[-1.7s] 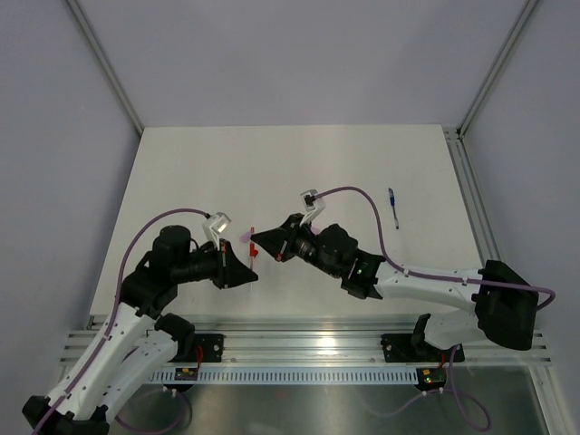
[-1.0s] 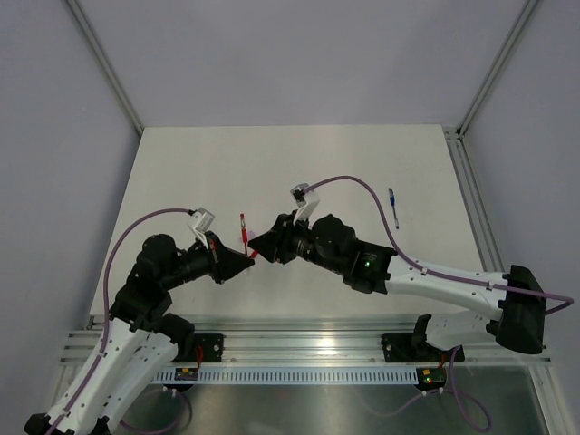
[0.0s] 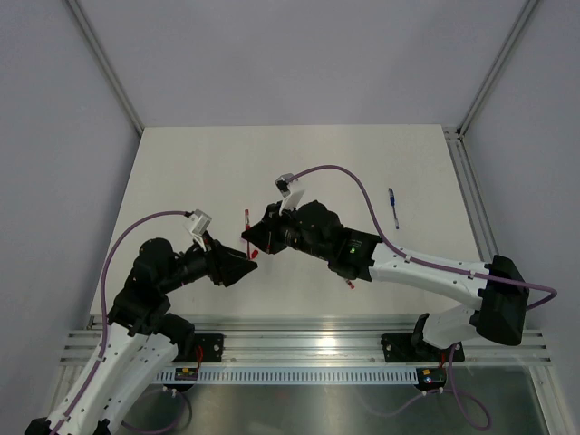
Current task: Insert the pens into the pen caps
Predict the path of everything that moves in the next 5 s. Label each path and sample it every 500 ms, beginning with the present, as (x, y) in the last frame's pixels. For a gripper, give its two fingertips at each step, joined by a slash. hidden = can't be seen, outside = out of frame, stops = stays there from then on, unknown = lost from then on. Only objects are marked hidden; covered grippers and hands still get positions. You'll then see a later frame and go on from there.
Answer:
slim pen with red cap: (247, 234) (308, 224) (360, 217) (374, 221) hidden hidden (377, 222) stops
pink highlighter: hidden hidden (322, 238) (322, 238) (322, 238) (322, 238) (322, 238) (322, 238) (322, 237) (306, 209) (258, 215)
robot's left gripper: (247, 255)/(256, 262) (240, 254)/(258, 268) (233, 251)/(253, 267) (232, 252)/(252, 268) (231, 251)/(252, 265) (227, 247)/(249, 258) (226, 247)/(249, 256) stops
robot's right gripper: (245, 232)/(246, 232) (307, 206)/(308, 205) (363, 208)/(364, 208) (373, 216)/(378, 216) (365, 204)/(376, 204) (309, 233)/(319, 230) (314, 235)/(325, 230) (316, 236)/(327, 231) (317, 237)/(323, 234) (308, 208)/(313, 206) (252, 215)/(258, 214)

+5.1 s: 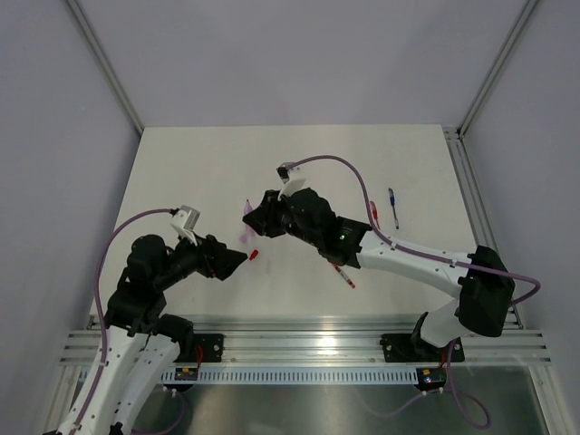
pink highlighter: (248, 218) (233, 231) (228, 234) (225, 234) (218, 233) stops
robot's left gripper: (226, 245)/(246, 253) (227, 245)/(242, 250) (234, 246)/(237, 248) (231, 245)/(234, 247) (224, 245)/(228, 246) stops
robot's right gripper: (247, 217)/(252, 216) (229, 231)/(234, 229) (225, 234)/(231, 232) (230, 241)/(244, 236) (250, 233)/(261, 230) (244, 237)/(255, 236) (235, 238)/(249, 237) (234, 239)/(252, 239) (235, 234)/(251, 233) (245, 232)/(252, 231) (283, 228)/(289, 226)

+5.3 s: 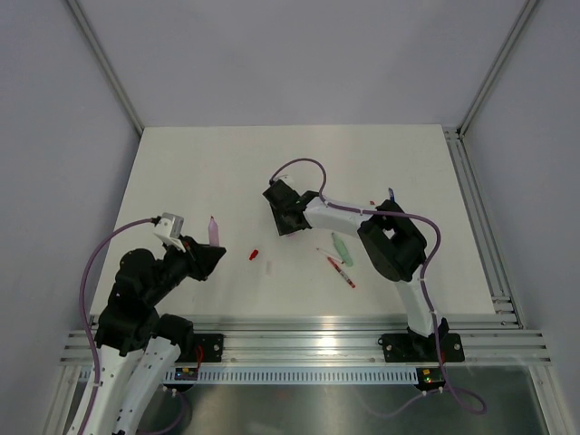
pink highlighter: (214, 235) (218, 235) (228, 236) (233, 237) (234, 237) (233, 237) (233, 240) stops
pink highlighter cap: (292, 231) (294, 234) (275, 208) (244, 203) (236, 207) (234, 215) (234, 221) (234, 226) stops
robot's left gripper: (220, 247)/(224, 248) (223, 247)/(227, 248) (233, 249)/(236, 250) (239, 251)/(242, 252) (240, 251)/(242, 253) (238, 250)/(241, 252) (236, 255)/(239, 256) (234, 256)/(237, 257) (238, 263)/(241, 264) (238, 260)/(241, 260) (236, 259)/(239, 259)
robot's right gripper: (285, 230)/(295, 227) (288, 230)/(292, 228) (283, 209)/(289, 209) (244, 199)/(249, 199) (234, 206)/(239, 206) (233, 214)/(238, 213) (229, 222)/(235, 222) (229, 226)/(234, 226) (234, 235)/(239, 235) stops

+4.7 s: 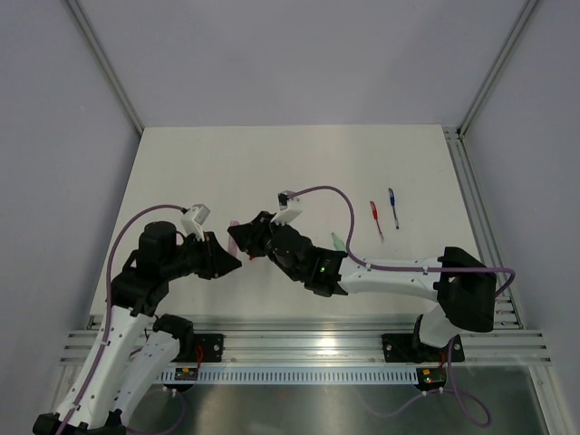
pink highlighter: (232, 244) (233, 244) (237, 248) (274, 235) (349, 202) (358, 216) (359, 226) stops
pink highlighter cap: (234, 228) (235, 229) (239, 232) (241, 235) hidden hidden (357, 214) stops
robot's left gripper: (236, 259)/(240, 260) (236, 259)/(239, 260) (239, 260)/(242, 260) (233, 239)/(250, 245) (228, 247)/(250, 257) (231, 251)/(251, 266) (231, 251)/(251, 266) (225, 246)/(248, 257) stops
robot's right gripper: (231, 233)/(235, 233) (232, 233)/(237, 234) (236, 236)/(241, 236) (261, 220)/(266, 220) (353, 192)/(358, 193) (355, 210)/(360, 209) (354, 214)/(363, 213) (347, 214)/(358, 213) (339, 264)/(345, 263) (338, 271)/(345, 270) (328, 252)/(336, 250)

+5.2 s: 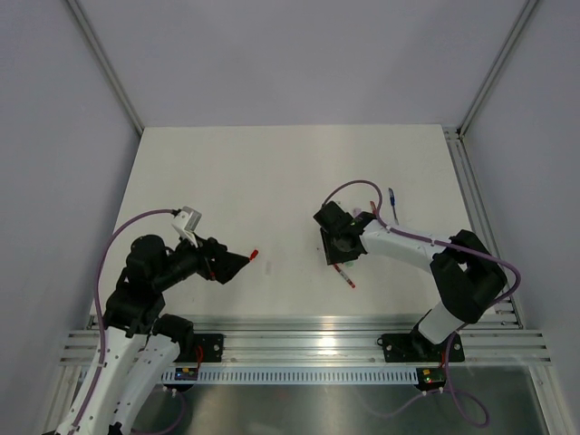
red pen with labelled barrel: (341, 273) (333, 276) (303, 260) (271, 244) (256, 247) (240, 250) (232, 249) stops
robot's left gripper: (227, 247)/(248, 257) (227, 247)/(248, 257) (228, 247)/(250, 257) (238, 252)/(254, 261) (245, 256)/(250, 259) (244, 256)/(245, 256) (237, 252)/(238, 252) stops
robot's right gripper: (332, 261)/(341, 259) (325, 270)/(333, 268) (314, 269)/(314, 269) (268, 232)/(268, 232) (244, 243)/(244, 243) (244, 246)/(253, 243) (268, 266)/(276, 263) (264, 264)/(275, 262) (268, 268)/(277, 266) (285, 267)/(288, 266) (291, 264)/(302, 259)

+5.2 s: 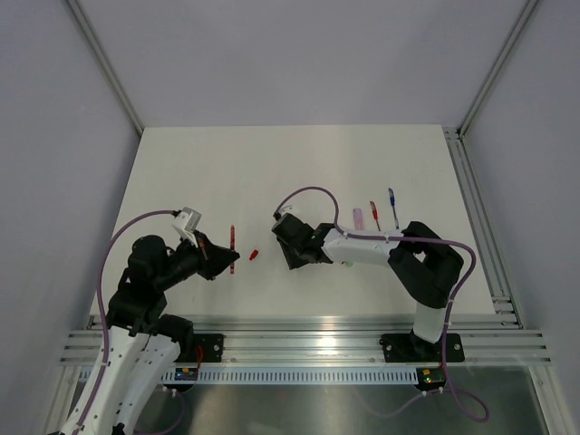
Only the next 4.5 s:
clear pen cap: hidden hidden hidden hidden hidden hidden (275, 221) (249, 205) (233, 207) (231, 208)
robot's right gripper: (291, 262)/(297, 259) (291, 262)/(295, 261) (290, 259)/(293, 258) (289, 259)/(292, 258) (288, 258)/(291, 257) (288, 256)/(288, 256) (283, 231)/(283, 231) (245, 200)/(245, 200) (232, 206)/(232, 206) (231, 207)/(231, 207)

